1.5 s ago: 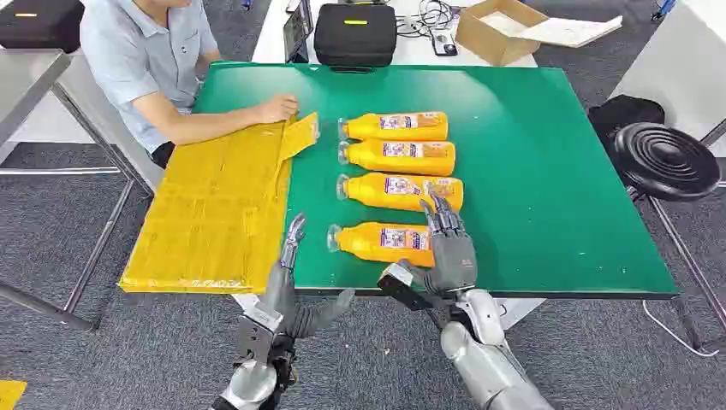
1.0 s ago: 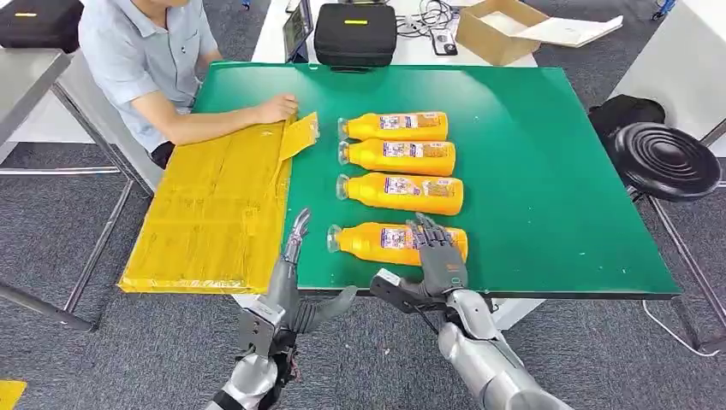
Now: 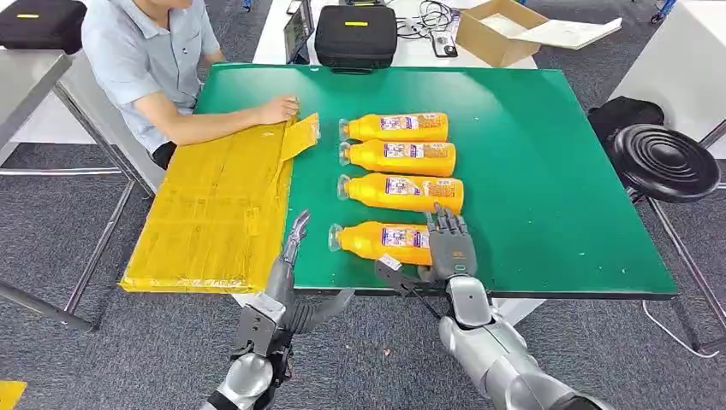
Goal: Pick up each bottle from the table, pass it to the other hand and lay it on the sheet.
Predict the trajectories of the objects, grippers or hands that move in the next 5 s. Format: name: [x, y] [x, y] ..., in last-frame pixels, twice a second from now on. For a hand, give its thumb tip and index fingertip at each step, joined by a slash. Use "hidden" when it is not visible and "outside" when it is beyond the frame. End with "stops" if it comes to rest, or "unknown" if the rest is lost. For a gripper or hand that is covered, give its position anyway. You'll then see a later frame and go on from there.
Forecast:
orange juice bottle: [400, 242] [400, 240] [400, 237] [390, 235] [380, 233] [366, 233] [344, 240] [287, 248] [272, 251] [256, 255] [246, 243]
left robot hand: [351, 292]/[307, 211] [348, 289]/[305, 210] [346, 287]/[302, 208] [327, 282]/[285, 225] [307, 277]/[268, 242] [314, 282]/[279, 232] [332, 298]/[295, 236] [323, 289]/[289, 224] [313, 279]/[280, 227] [303, 270]/[270, 230] [290, 257]/[245, 230]
right robot hand: [397, 272]/[428, 214] [402, 266]/[429, 217] [406, 259]/[430, 221] [404, 267]/[421, 223] [403, 275]/[413, 225] [391, 277]/[399, 222] [365, 275]/[374, 223] [326, 283]/[327, 228] [311, 291]/[304, 229] [297, 298]/[281, 231] [286, 317]/[275, 246]

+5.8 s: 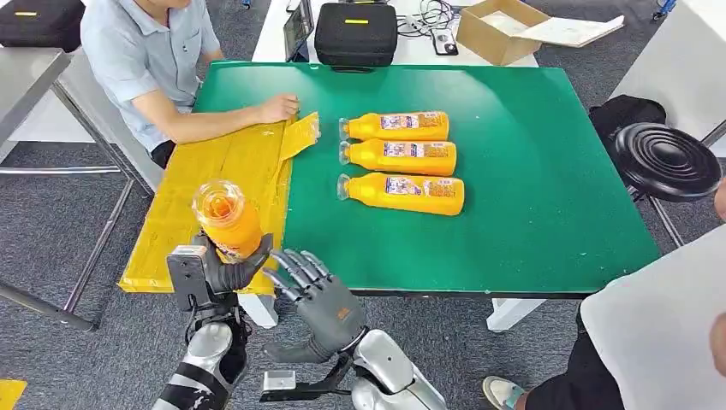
orange juice bottle: [230, 225] [240, 197] [237, 195] [239, 206] [242, 216] [246, 217] [251, 219] [252, 221] [227, 216] [230, 177] [232, 139]
orange juice bottle: [403, 193] [403, 193] [403, 193] [403, 193] [404, 194] [410, 199] [416, 240] [416, 241] [416, 241] [415, 238] [413, 234]
left robot hand: [270, 236]/[205, 231] [255, 219]/[234, 178] [250, 219]/[239, 170] [248, 230]/[240, 179] [248, 241]/[244, 187] [252, 242]/[247, 186] [271, 238]/[262, 181] [271, 210]/[245, 153] [211, 240]/[165, 186] [232, 247]/[187, 183] [253, 253]/[210, 181]
right robot hand: [268, 348]/[264, 271] [289, 325]/[303, 251] [271, 335]/[281, 262] [261, 343]/[267, 267] [256, 347]/[260, 270] [256, 347]/[260, 270] [256, 347]/[261, 271] [256, 347]/[260, 271] [334, 307]/[351, 236] [365, 289]/[387, 222] [397, 271]/[424, 208]
human hand on the left: [292, 99]/[299, 108] [292, 99]/[299, 108] [292, 99]/[299, 108] [290, 91]/[298, 100] [300, 99]/[308, 109] [357, 179]/[364, 197] [361, 222]/[369, 242] [365, 155]/[378, 169] [245, 202]/[258, 219] [257, 173]/[268, 186] [268, 143]/[278, 154]
human hand on the right: outside [546, 190]/[507, 220] [493, 182]/[446, 209] [486, 196]/[441, 227] [499, 193]/[452, 229] [585, 125]/[510, 168] [698, 181]/[660, 217] outside [706, 52]/[676, 28] [653, 85]/[623, 63] [600, 119]/[570, 99]

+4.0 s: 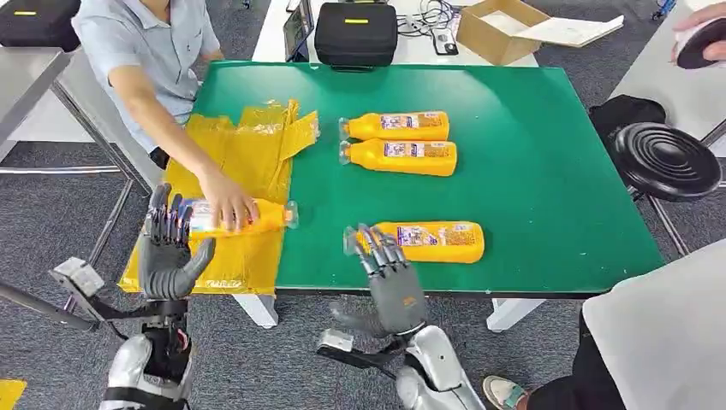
orange juice bottle: [227, 216] [230, 177] [232, 139] [235, 100] stops
orange juice bottle: [416, 241] [415, 238] [413, 234] [412, 231] [413, 236] [413, 236] [408, 236] [394, 236] [351, 236] [308, 236] [286, 240]
left robot hand: [211, 240]/[165, 186] [232, 247]/[187, 183] [253, 253]/[210, 181] [275, 259]/[233, 179] [281, 258]/[245, 176] [291, 248]/[258, 163] [289, 237]/[245, 156] [288, 233]/[232, 159] [299, 255]/[247, 193] [310, 277]/[261, 226] [306, 277]/[262, 230]
right robot hand: [334, 307]/[351, 236] [365, 289]/[387, 222] [397, 271]/[424, 208] [429, 254]/[461, 195] [424, 260]/[451, 204] [424, 259]/[445, 207] [425, 259]/[441, 212] [419, 262]/[430, 217] [380, 272]/[390, 220] [341, 281]/[349, 224] [315, 293]/[324, 230]
human hand on the left: [245, 202]/[258, 219] [257, 173]/[268, 186] [268, 143]/[278, 154] [280, 114]/[288, 122] [280, 114]/[288, 122] [281, 116]/[289, 124] [280, 116]/[288, 125] [279, 115]/[287, 124] [280, 114]/[288, 123] [280, 113]/[288, 121] [299, 115]/[306, 126]
human hand on the right: [706, 52]/[676, 28] [653, 85]/[623, 63] [600, 119]/[570, 99] [547, 152]/[517, 134] [525, 172]/[499, 156] [521, 189]/[498, 175] [600, 110]/[565, 121] [678, 28]/[633, 62] outside outside outside

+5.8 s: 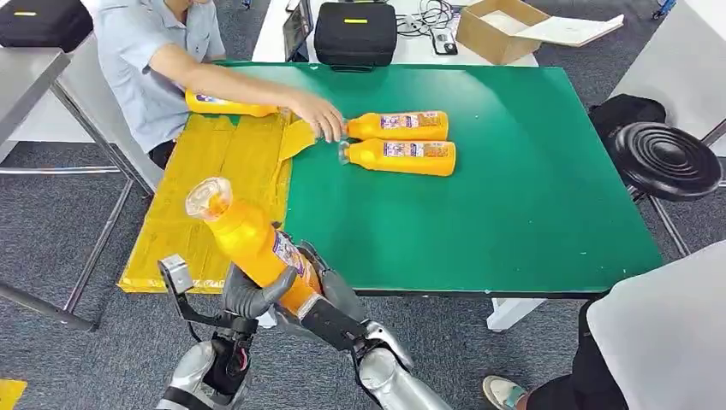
orange juice bottle: [259, 248] [230, 229] [206, 202] [244, 196] [239, 223] [246, 221] [246, 221] [236, 178] [227, 134] [225, 124] [225, 123]
orange juice bottle: [399, 156] [407, 160] [403, 221] [404, 232] stops
left robot hand: [294, 270]/[256, 227] [269, 245]/[227, 215] [230, 224]/[178, 189] [252, 221]/[250, 172] [252, 247]/[246, 200] [256, 243]/[248, 189] [271, 239]/[263, 182] [233, 232]/[187, 169] [196, 225]/[111, 157] [199, 213]/[110, 146] [213, 203]/[133, 139]
right robot hand: [278, 314]/[290, 241] [306, 293]/[305, 240] [356, 272]/[362, 229] [306, 294]/[305, 238] [293, 305]/[288, 251] [286, 310]/[281, 259] [284, 314]/[279, 261] [339, 296]/[347, 240] [395, 279]/[415, 219] [411, 274]/[434, 215] [417, 270]/[440, 212]
human hand on the left: [336, 118]/[340, 137] [369, 136]/[363, 154] [366, 208]/[349, 216] [368, 156]/[379, 169] [261, 91]/[267, 100] [246, 131]/[253, 138] [233, 129]/[240, 137] [221, 120]/[223, 131] [209, 111]/[206, 125] [227, 138]/[231, 151] [243, 163]/[250, 171]
human hand on the right: outside [721, 187]/[708, 221] [685, 197]/[626, 238] [533, 200]/[483, 217] [518, 207]/[467, 242] [605, 173]/[533, 212] outside outside [600, 128]/[566, 112] [565, 142]/[532, 124] [531, 141]/[502, 121]

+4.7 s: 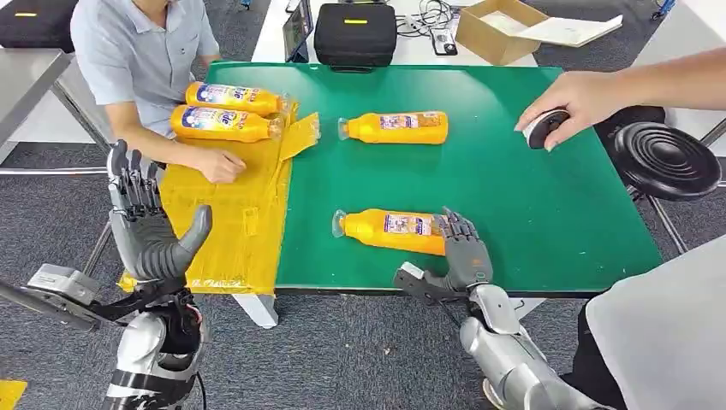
orange juice bottle: [404, 232] [404, 232] [404, 232] [405, 229] [402, 221] [393, 213] [392, 204] [392, 194] [380, 189] [360, 188] [314, 197]
left robot hand: [206, 207]/[121, 142] [218, 200]/[141, 137] [229, 197]/[165, 138] [236, 188]/[176, 133] [236, 187]/[174, 133] [232, 201]/[172, 147] [251, 226]/[207, 171] [269, 236]/[234, 189] [290, 246]/[264, 205] [313, 258]/[297, 220] [308, 258]/[292, 220]
right robot hand: [413, 274]/[437, 215] [420, 267]/[442, 211] [429, 259]/[456, 204] [431, 256]/[457, 212] [432, 254]/[457, 214] [422, 250]/[444, 208] [417, 244]/[444, 201] [417, 238]/[447, 196] [408, 236]/[438, 192] [392, 236]/[422, 189] [358, 248]/[384, 193]
human hand on the right: [547, 148]/[516, 129] [521, 136]/[492, 116] [489, 162]/[472, 144] [483, 173]/[466, 155] [515, 142]/[493, 137] [602, 100]/[562, 101] [629, 87]/[585, 91] [666, 65]/[614, 77] [698, 74]/[654, 91] [720, 108]/[698, 127] outside

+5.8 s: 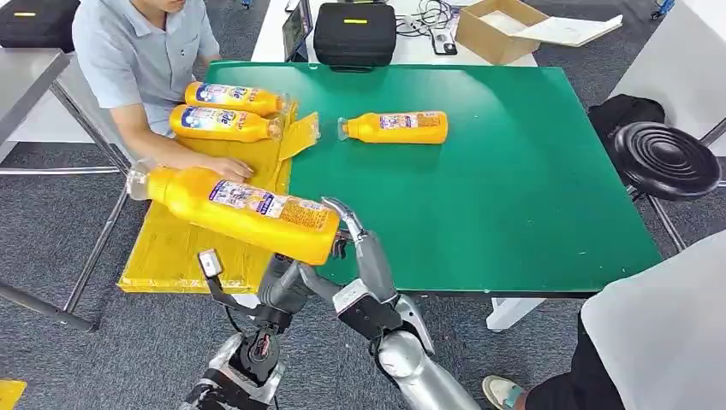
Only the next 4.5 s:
orange juice bottle: [240, 212] [213, 234] [211, 241] [232, 234] [255, 229] [280, 225] [276, 238] [265, 249] [258, 254] [260, 254]
left robot hand: [301, 258]/[284, 220] [248, 250]/[243, 195] [225, 246]/[227, 197] [212, 243]/[217, 209] [209, 243]/[215, 214] [222, 245]/[228, 217] [255, 261]/[260, 217] [267, 270]/[278, 214] [261, 266]/[275, 208] [259, 262]/[271, 206]
right robot hand: [302, 267]/[323, 199] [290, 286]/[305, 216] [289, 291]/[304, 221] [301, 285]/[318, 217] [317, 281]/[335, 214] [334, 277]/[354, 214] [330, 286]/[349, 223] [325, 299]/[341, 235] [323, 309]/[338, 245] [322, 311]/[338, 248]
human hand on the right: outside [719, 340]/[703, 383] [717, 353]/[703, 396] outside [722, 119]/[708, 139] [719, 119]/[700, 140] [714, 146]/[691, 166] [711, 164]/[686, 184] [714, 174]/[690, 193] [717, 176]/[694, 195]

